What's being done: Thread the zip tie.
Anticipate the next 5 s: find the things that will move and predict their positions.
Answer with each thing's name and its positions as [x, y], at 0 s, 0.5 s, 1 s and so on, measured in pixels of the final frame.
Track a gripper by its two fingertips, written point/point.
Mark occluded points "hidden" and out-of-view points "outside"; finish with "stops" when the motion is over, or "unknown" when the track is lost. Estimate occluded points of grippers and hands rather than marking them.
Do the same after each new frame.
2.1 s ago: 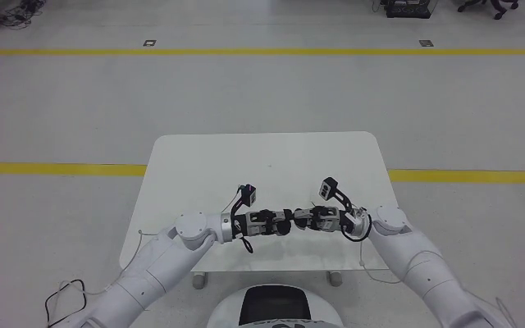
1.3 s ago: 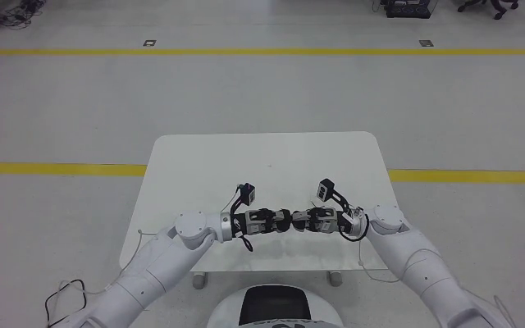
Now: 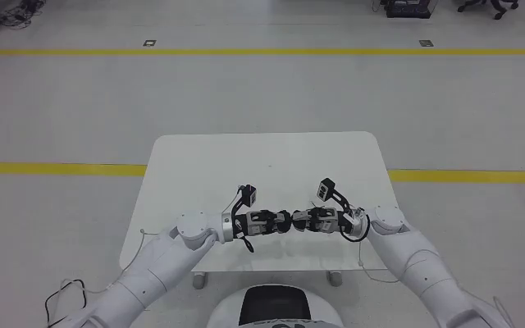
short black zip tie: [291, 219] [290, 218] [283, 213] [277, 209] [272, 206] stops
robot's left gripper: [291, 219]/[291, 218] [289, 218]/[289, 217] [283, 218]/[283, 218] [279, 205]/[279, 205] [272, 205]/[272, 205] stops
robot's right gripper: [291, 218]/[291, 218] [293, 214]/[292, 217] [308, 194]/[297, 225] [309, 194]/[297, 225] [305, 193]/[297, 222] [292, 198]/[307, 216] [298, 191]/[322, 204] [298, 202]/[328, 205] [302, 203]/[333, 190] [298, 212]/[322, 187] [298, 213]/[321, 187]

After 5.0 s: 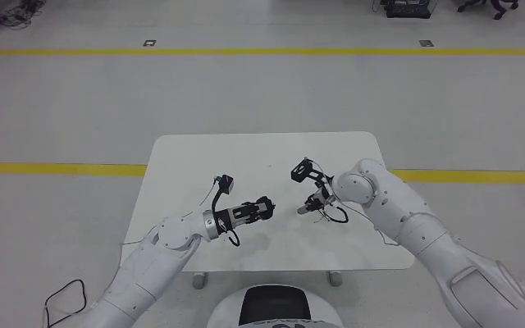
robot's right gripper: [298, 213]/[321, 187] [306, 215]/[325, 183] [308, 220]/[323, 185] [307, 220]/[322, 185] [313, 216]/[323, 194] [313, 215]/[320, 200] [312, 217]/[318, 204] [313, 214]/[317, 205] [310, 213]/[316, 201] [309, 210]/[313, 201] [311, 205]/[311, 205]

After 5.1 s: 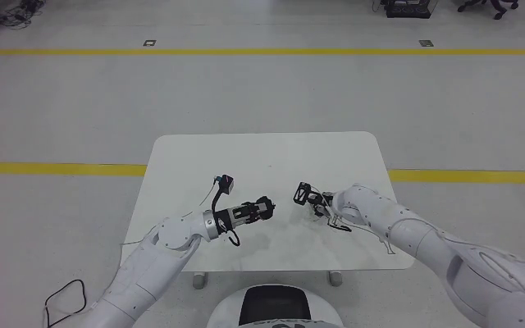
long black zip tie: [319, 207] [316, 199] [318, 191] [315, 186] [310, 184] [303, 188] [299, 191] [294, 194] stops
robot's left gripper: [272, 205]/[272, 204] [272, 205]/[272, 204] [272, 205]/[272, 204] [272, 205]/[272, 204] [272, 205]/[272, 204] [273, 205]/[273, 205] [282, 210]/[282, 210] stops
robot's right gripper: [311, 204]/[311, 204] [311, 198]/[311, 198] [313, 190]/[313, 190] [311, 191]/[311, 190] [306, 181]/[307, 181] [301, 183]/[302, 183] [294, 190]/[294, 190] stops

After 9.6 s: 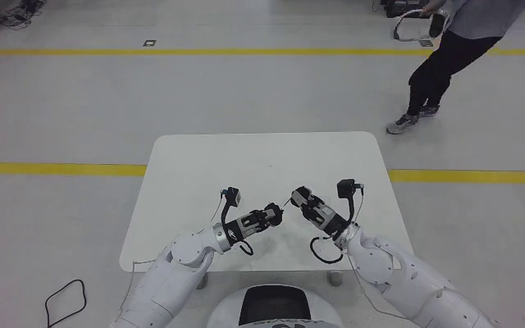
long black zip tie: [294, 196] [300, 193] [303, 194] [306, 206] [306, 209] [305, 211] [305, 212] [305, 212] [301, 206] [299, 201] [297, 198]
robot's right gripper: [292, 192]/[292, 192] [298, 189]/[299, 189] [301, 189]/[301, 189] [305, 204]/[305, 204] [304, 206]/[304, 206] [303, 208]/[303, 208] [303, 208]/[303, 208] [303, 208]/[303, 208] [299, 200]/[299, 200] [297, 196]/[297, 196] [296, 196]/[296, 196]

